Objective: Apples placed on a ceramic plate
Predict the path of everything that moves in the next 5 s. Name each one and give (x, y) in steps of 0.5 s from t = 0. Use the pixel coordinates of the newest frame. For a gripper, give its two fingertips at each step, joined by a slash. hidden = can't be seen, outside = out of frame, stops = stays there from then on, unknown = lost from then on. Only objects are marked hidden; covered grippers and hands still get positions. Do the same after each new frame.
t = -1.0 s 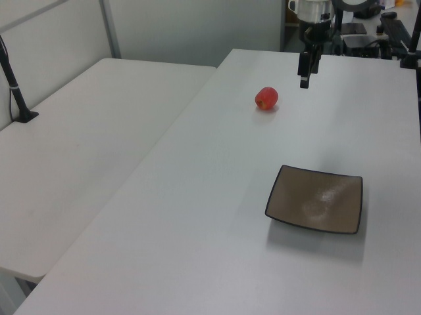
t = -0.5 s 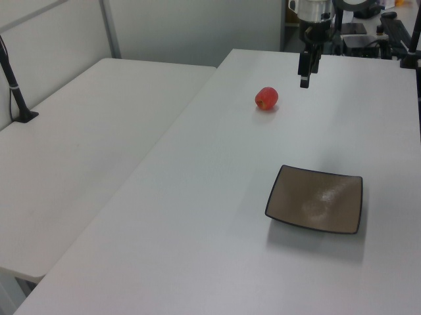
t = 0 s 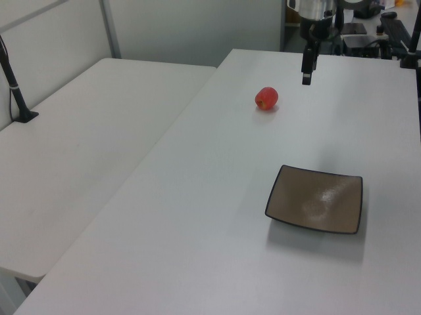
red apple: (266, 98) (266, 98) (266, 98) (266, 98) (266, 98) (266, 98) (261, 88) (254, 89) (257, 107) (286, 132) (297, 162)
gripper: (311, 70)/(306, 84) (295, 70)/(298, 86) (279, 67)/(289, 84) (268, 73)/(279, 92) (265, 82)/(277, 100) (265, 90)/(275, 102) (259, 76)/(267, 90) (256, 81)/(260, 96) (262, 99)/(262, 114) (290, 125)/(290, 140) (299, 150)/(301, 168)

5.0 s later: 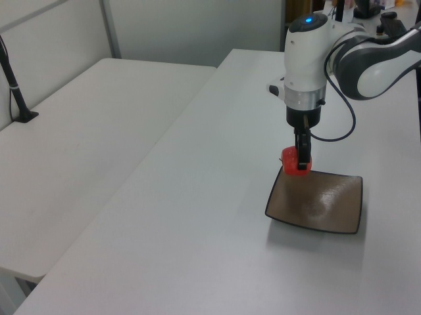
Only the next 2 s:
red apple: (297, 161) (309, 185) (314, 195) (315, 196) (320, 201)
gripper: (299, 150)/(301, 168) (300, 148)/(302, 171) (303, 124)/(301, 145) (311, 73)/(302, 88) (313, 73)/(303, 84)

